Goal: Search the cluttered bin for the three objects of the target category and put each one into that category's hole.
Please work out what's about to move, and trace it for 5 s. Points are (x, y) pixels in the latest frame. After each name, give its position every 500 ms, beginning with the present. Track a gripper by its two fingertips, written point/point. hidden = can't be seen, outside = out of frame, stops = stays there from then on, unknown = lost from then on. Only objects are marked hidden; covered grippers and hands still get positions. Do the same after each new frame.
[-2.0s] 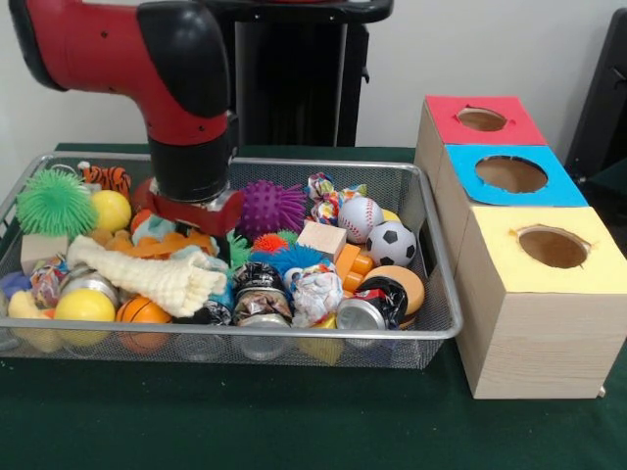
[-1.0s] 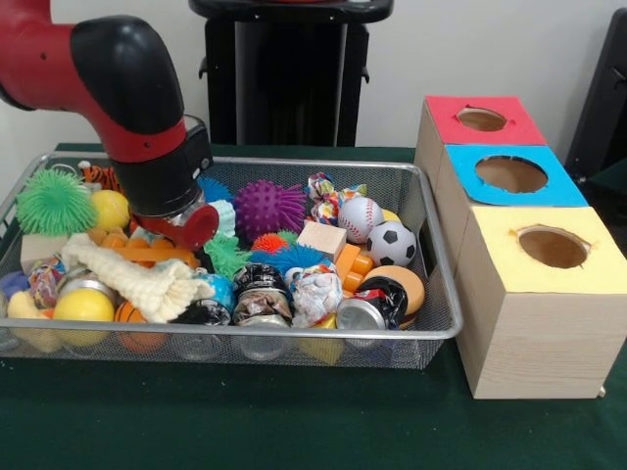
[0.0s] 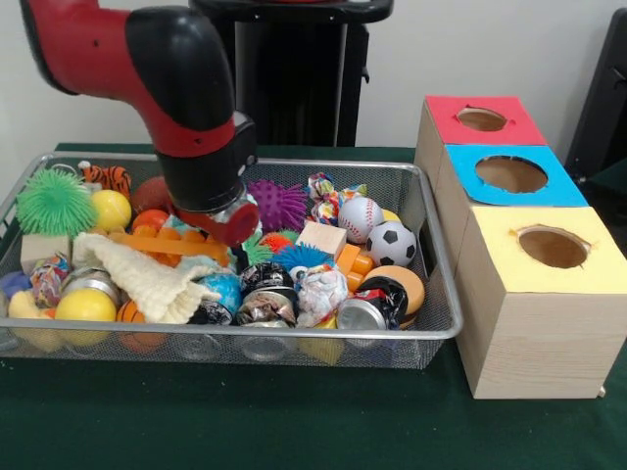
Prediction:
cream knitted cloth: (147, 279) (160, 269) (160, 266) (163, 260) (162, 256) (157, 258) stops
mint knitted cloth: (212, 239) (248, 235) (258, 233) (272, 226) (287, 212) stops
long orange toy brick: (169, 247) (216, 233) (221, 228) (248, 220) (339, 228) (343, 232) stops
small green spiky ball: (249, 251) (256, 254) (254, 255) (249, 252) (247, 236) (234, 240) stops
gripper: (236, 279)/(212, 266) (275, 273)/(252, 258) (274, 269)/(255, 253) (290, 257)/(273, 241) (393, 219)/(370, 205) (429, 180)/(404, 167) (404, 155)/(380, 141) (352, 147)/(329, 131) (267, 167)/(245, 150) (185, 187)/(164, 169) (94, 183)/(94, 183)

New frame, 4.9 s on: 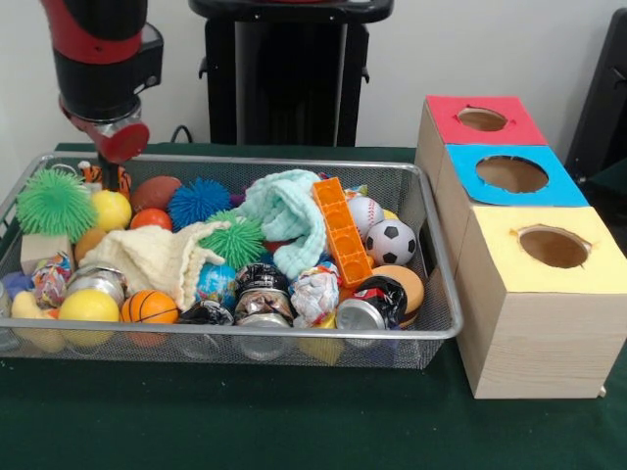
cream knitted cloth: (157, 258) (157, 258) (158, 258) (158, 258) (158, 258) (159, 258) (165, 258) (165, 258) (165, 258) (168, 259) (184, 259)
large green puffer ball: (56, 205) (48, 210) (41, 224) (41, 225) (45, 221) (48, 222) (53, 231) (56, 232) (56, 232) (60, 231) (72, 227)
blue spiky ball: (199, 204) (199, 204) (199, 204) (199, 204) (199, 204) (199, 204) (199, 204) (201, 204) (201, 204) (202, 203) (213, 197)
wooden cube: (45, 253) (46, 253) (50, 261) (51, 261) (51, 261) (55, 263) (66, 269) (69, 269) stops
crushed silver can: (96, 284) (96, 284) (101, 284) (101, 284) (101, 284) (102, 284) (109, 286) stops
brown toy bun: (94, 247) (95, 247) (99, 248) (99, 248) (99, 248) (101, 248) (108, 247) hidden hidden hidden (145, 249)
gripper: (106, 182)/(105, 182) (51, 212)/(51, 212) (38, 256)/(38, 256) (39, 252)/(39, 252) (48, 252)/(48, 252) (53, 256)/(53, 256) (80, 267)/(80, 267) (83, 269)/(83, 269) (83, 269)/(83, 269) (87, 269)/(87, 269) (151, 269)/(151, 269)

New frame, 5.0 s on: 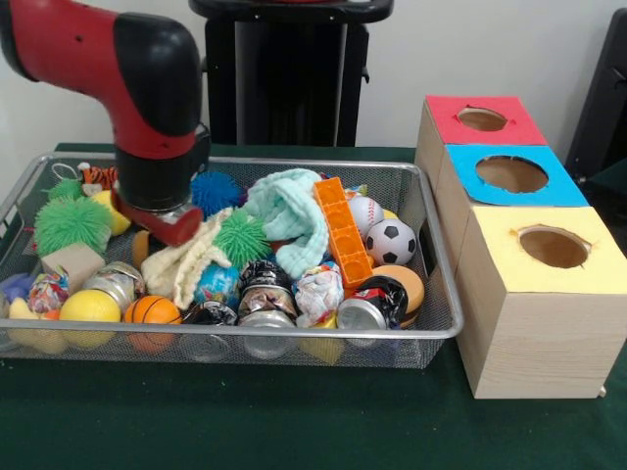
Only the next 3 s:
cream knitted cloth: (184, 259) (185, 254) (181, 249) (190, 249) (203, 251) (202, 249) (202, 245)
small green spiky ball: (241, 238) (244, 238) (243, 240) (248, 242) (256, 243) stops
blue spiky ball: (213, 197) (217, 189) (219, 185) (211, 195) (195, 203) stops
red-orange ball: hidden hidden hidden (163, 222) (139, 268) (137, 267) (132, 265)
brown toy bun: (145, 249) (160, 228) (171, 211) hidden (203, 224) hidden hidden
gripper: (162, 267)/(162, 267) (174, 246)/(174, 246) (185, 224)/(185, 224) (212, 229)/(212, 229) (230, 237)/(230, 237) (226, 233)/(226, 233) (226, 221)/(226, 221)

